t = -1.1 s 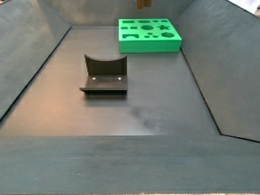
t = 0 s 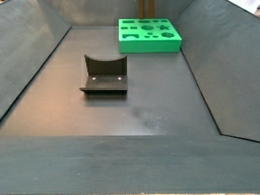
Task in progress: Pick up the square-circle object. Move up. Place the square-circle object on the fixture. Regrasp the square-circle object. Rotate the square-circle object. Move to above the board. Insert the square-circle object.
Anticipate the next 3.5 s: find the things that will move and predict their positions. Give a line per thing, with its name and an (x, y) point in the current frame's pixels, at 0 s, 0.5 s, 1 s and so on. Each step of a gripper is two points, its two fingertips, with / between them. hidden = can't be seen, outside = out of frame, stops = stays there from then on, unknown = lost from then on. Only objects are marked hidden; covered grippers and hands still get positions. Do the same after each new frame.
brown two-pronged square-circle object: (146, 7) (157, 5) (159, 7) (161, 7) (163, 8) (164, 9) (165, 11) (163, 14)
gripper: outside outside outside outside outside outside (166, 1)/(167, 3) (163, 6)/(163, 9)

